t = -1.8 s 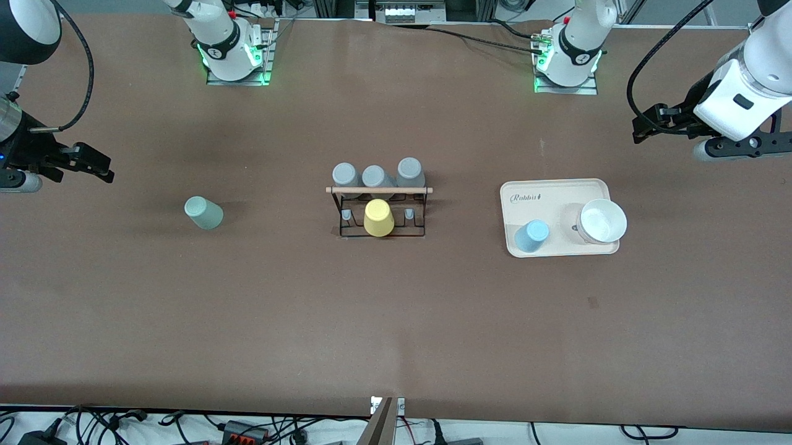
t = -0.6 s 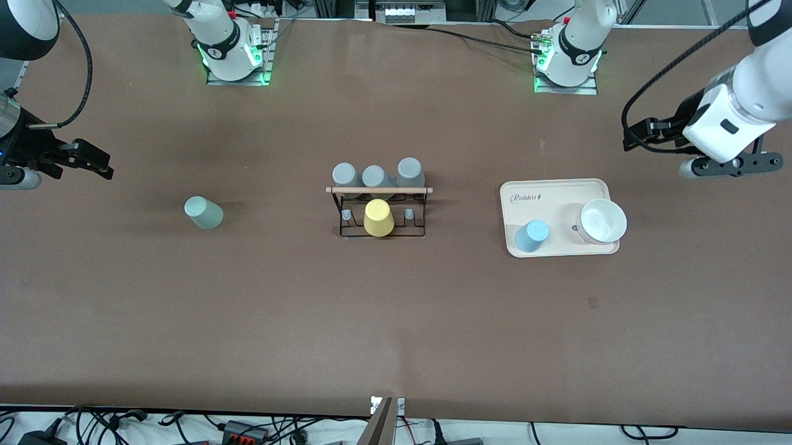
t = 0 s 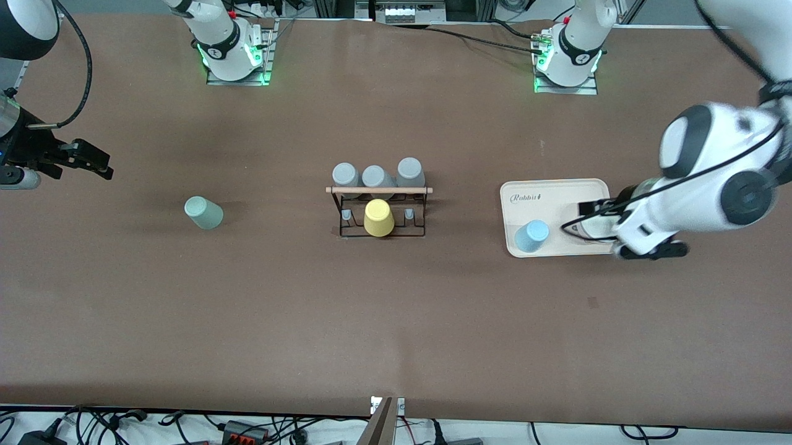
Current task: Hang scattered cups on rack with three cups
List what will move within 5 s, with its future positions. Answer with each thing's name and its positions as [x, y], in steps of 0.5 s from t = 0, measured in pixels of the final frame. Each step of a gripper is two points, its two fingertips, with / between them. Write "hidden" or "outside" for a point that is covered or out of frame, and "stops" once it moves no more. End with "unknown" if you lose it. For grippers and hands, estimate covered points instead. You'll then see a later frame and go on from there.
light blue cup: [532, 235] [532, 235] [532, 235] [532, 235] [532, 235] [532, 235] [532, 235] [532, 235] [532, 224] [523, 216] [501, 212]
robot's left gripper: [583, 208]/[622, 205] [533, 221]/[569, 221] [525, 222]/[560, 221] [521, 223]/[555, 222] [520, 227]/[553, 225] [518, 230]/[550, 229] [521, 230]/[544, 229] [522, 230]/[544, 229] [530, 214]/[555, 214] [516, 201]/[542, 202] [496, 199]/[523, 201]

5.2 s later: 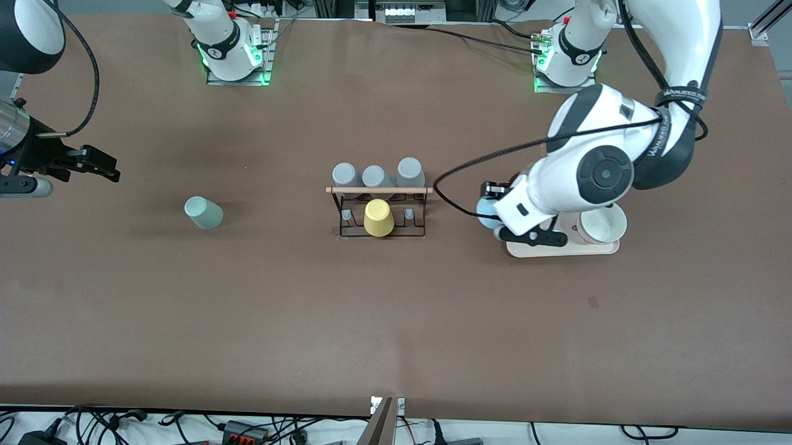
light blue cup: [493, 211] [455, 236] [411, 229] [408, 225] [409, 221] hidden [411, 221] stops
robot's left gripper: [487, 195]/[514, 198] [448, 221]/[475, 223] [402, 212]/[429, 214] [400, 208]/[426, 210] [402, 195]/[428, 198] [403, 198]/[428, 200] [400, 205]/[431, 207] [457, 233]/[497, 229] [602, 208]/[643, 191] [628, 170]/[670, 156] [622, 156]/[668, 145]
robot's right gripper: [70, 177]/[115, 177] [73, 179]/[118, 179] [75, 180]/[119, 180] [76, 180]/[120, 181] [76, 180]/[120, 181] [76, 180]/[120, 181] [75, 180]/[119, 181] [79, 182]/[123, 183] [100, 195]/[141, 195] [150, 208]/[186, 209] [176, 212]/[209, 213]

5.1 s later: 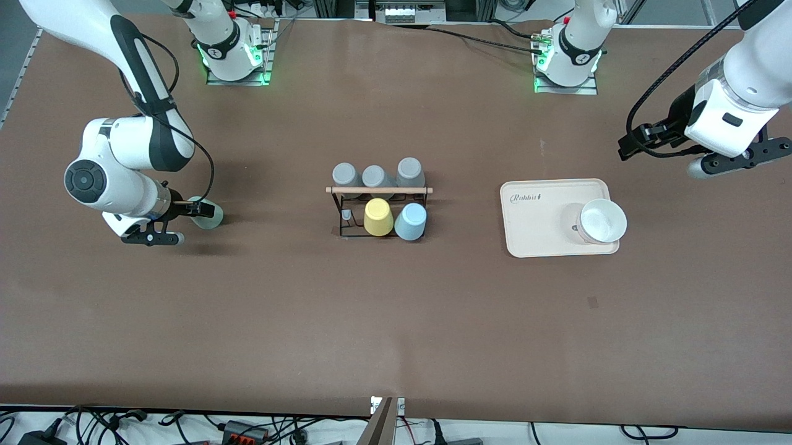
pale green cup: [204, 213] [204, 213] [204, 213] [204, 216] [209, 221] [249, 223] [293, 224] [322, 224] [333, 224] [345, 225] [348, 225]
robot's right gripper: [176, 212]/[209, 213] [180, 208]/[212, 210] [183, 207]/[215, 209] [188, 209]/[210, 211] [185, 215]/[209, 215] [222, 217]/[249, 213] [274, 214]/[301, 213] [316, 204]/[343, 208] [326, 204]/[351, 209] [329, 208]/[353, 214] [328, 215]/[359, 222]

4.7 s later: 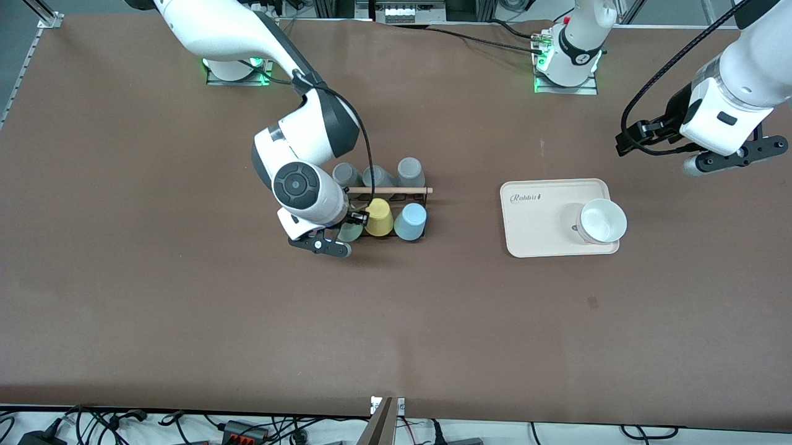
robot's right gripper: [332, 214]/[356, 219] [322, 215]/[356, 224] [263, 217]/[301, 229] [171, 224]/[215, 227] [79, 235]/[125, 240] [45, 229]/[93, 231] [63, 207]/[108, 209] [64, 185]/[110, 187] stops

